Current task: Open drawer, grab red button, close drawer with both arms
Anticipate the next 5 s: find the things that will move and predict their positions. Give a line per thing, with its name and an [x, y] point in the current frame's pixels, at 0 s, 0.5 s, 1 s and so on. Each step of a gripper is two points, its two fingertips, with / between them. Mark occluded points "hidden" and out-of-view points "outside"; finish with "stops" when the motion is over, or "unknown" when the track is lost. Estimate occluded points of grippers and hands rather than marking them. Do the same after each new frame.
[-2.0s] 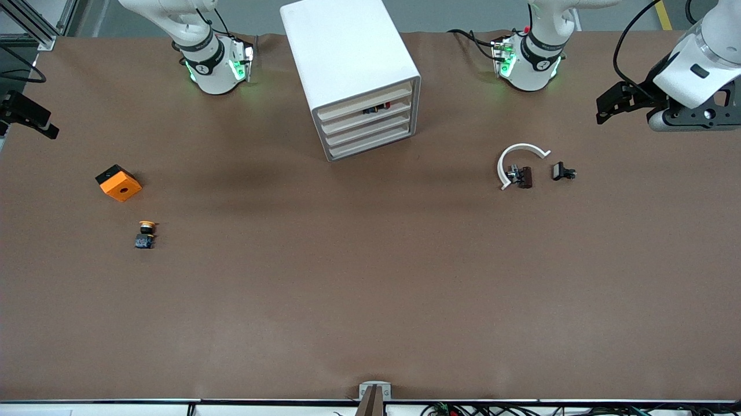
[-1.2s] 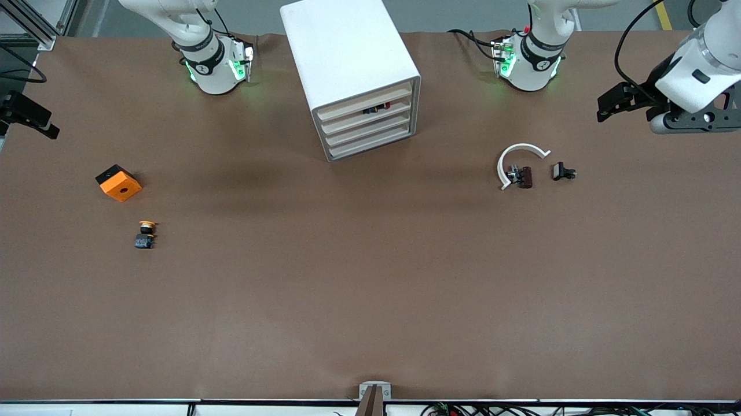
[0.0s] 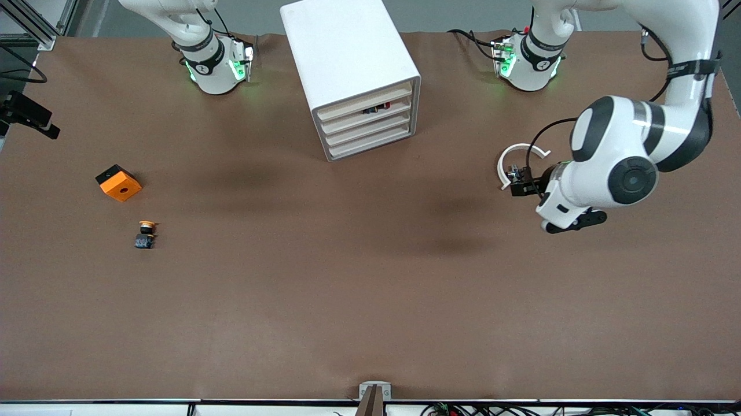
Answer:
robot's left gripper: [518, 187]/[553, 179] [495, 191]/[527, 177] [467, 189]/[492, 168] [452, 163]/[472, 137] [442, 149]/[455, 123] [424, 136]/[432, 113] [420, 138]/[425, 118] [416, 138]/[420, 119] [409, 135]/[410, 119] [405, 128]/[406, 116] [399, 119]/[399, 107]

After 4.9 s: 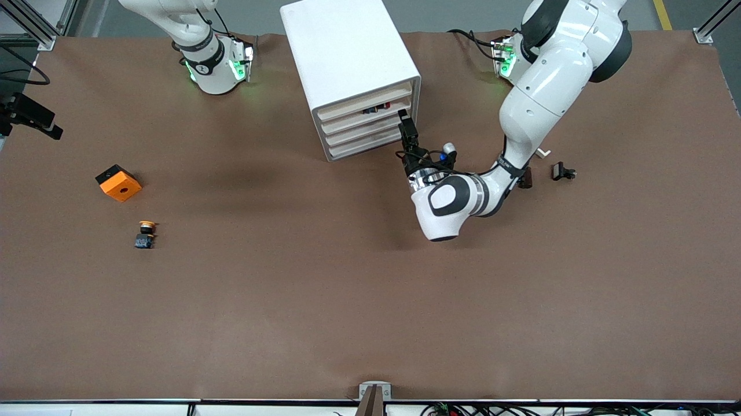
white drawer: [354, 84] [354, 84] [354, 84] [354, 84] [356, 88] [363, 105] [369, 121] [371, 126] stops
red button with black body: [376, 109] [376, 109] [376, 109] [376, 109] [376, 110] [384, 123] [391, 137] [394, 142] stops
robot's left gripper: [401, 122]/[401, 109] [401, 114]/[400, 103] [404, 104]/[404, 99] [403, 102]/[403, 98] [403, 103]/[403, 100] [413, 118]/[413, 116] [421, 131]/[420, 129] [424, 138]/[424, 134] [426, 145]/[426, 131] [427, 147]/[428, 130] [431, 147]/[434, 130]
robot's right gripper: [12, 132]/[59, 135] [12, 132]/[59, 135] [12, 132]/[59, 135] [12, 132]/[59, 135] [12, 132]/[59, 135] [12, 132]/[59, 135] [11, 132]/[58, 136] [8, 135]/[56, 139] [45, 181]/[88, 184] [79, 182]/[118, 192] [149, 172]/[185, 187]

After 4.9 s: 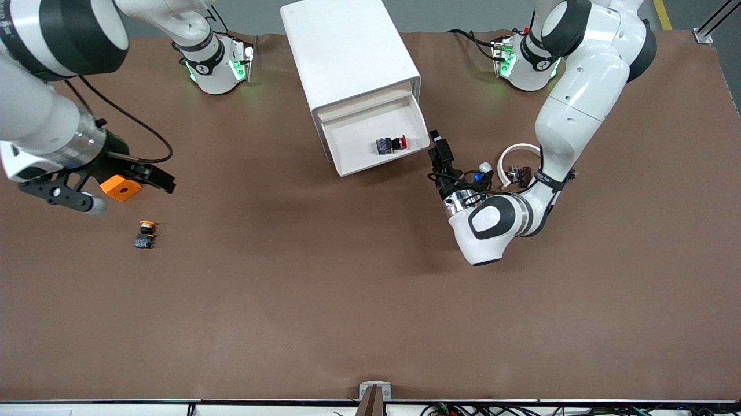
red button with black body: [391, 144] [391, 144] [391, 144] [391, 144] [391, 144] [391, 144] [391, 144] [393, 144] [397, 145] [369, 155] [303, 176]
robot's left gripper: [431, 147]/[432, 130] [446, 156]/[457, 136] [463, 173]/[483, 150] [476, 183]/[503, 164] [505, 189]/[534, 176] [531, 191]/[562, 187] [549, 192]/[583, 192] [574, 184]/[612, 186] [577, 175]/[618, 177] [572, 175]/[612, 178] [568, 174]/[608, 178]
robot's right gripper: [135, 175]/[173, 188] [204, 162]/[233, 186] [290, 135]/[310, 167] [346, 129]/[359, 161] [362, 130]/[373, 161] [375, 132]/[385, 162] [376, 134]/[385, 163] [381, 140]/[388, 160] [390, 142]/[395, 154] [380, 148]/[389, 159] [316, 167]/[330, 175]

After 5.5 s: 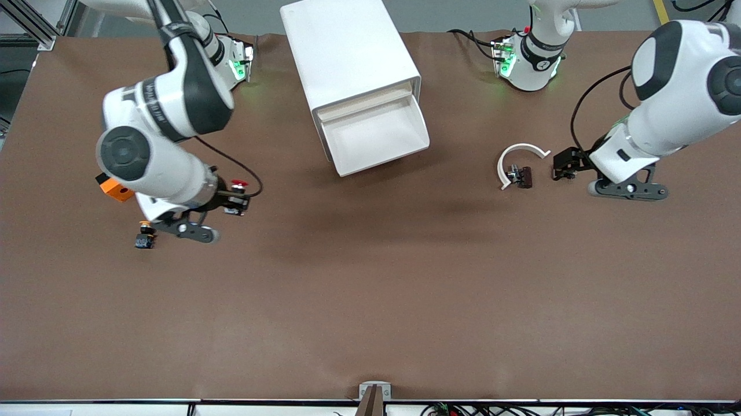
white drawer: [370, 127] [370, 127] [370, 127] [370, 127] [370, 127] [367, 121] [362, 107] [357, 93] [354, 84] stops
red button with black body: [236, 198] [195, 216] [184, 226] [186, 233] [189, 236] [188, 236] [186, 233] stops
robot's left gripper: [556, 173]/[595, 176] [492, 173]/[529, 175] [438, 174]/[472, 172] [412, 181]/[443, 174] [396, 176]/[426, 167] [380, 161]/[410, 153] [369, 149]/[398, 140] [361, 138]/[389, 128] [355, 135]/[382, 123] [353, 136]/[380, 123] [366, 172]/[393, 158]
robot's right gripper: [228, 202]/[243, 206] [186, 222]/[200, 225] [171, 233]/[184, 235] [178, 237]/[191, 238] [180, 239]/[192, 241] [178, 240]/[191, 241] [177, 237]/[190, 239] [177, 232]/[190, 234] [176, 232]/[189, 234] [160, 232]/[189, 236] [135, 227]/[168, 232]

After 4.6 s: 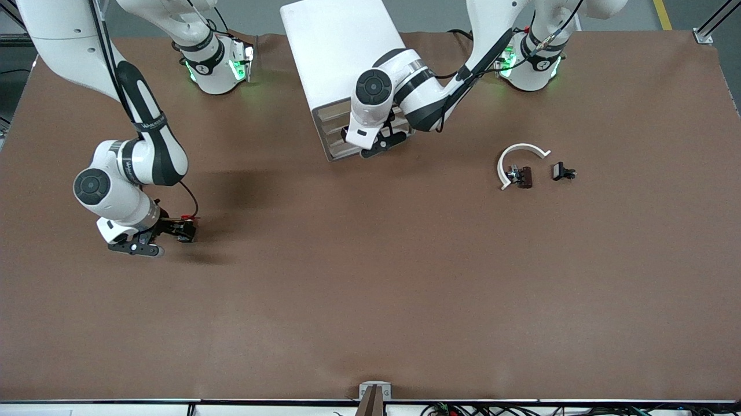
robot's left gripper: [353, 137]/[379, 124] [370, 177]/[398, 163] [416, 196]/[447, 186] [471, 194]/[504, 190] [532, 176]/[569, 177] [540, 162]/[578, 163] [547, 159]/[585, 159] [558, 152]/[597, 152] [580, 125]/[624, 126] [593, 113]/[639, 114] [595, 113]/[641, 114]
robot's right gripper: [159, 232]/[189, 236] [131, 227]/[165, 231] [97, 214]/[135, 219] [56, 207]/[99, 212] [36, 203]/[83, 208] [28, 180]/[76, 185] [17, 132]/[67, 137] [25, 133]/[73, 138] [19, 129]/[67, 133] [30, 129]/[77, 131] [24, 129]/[73, 129]

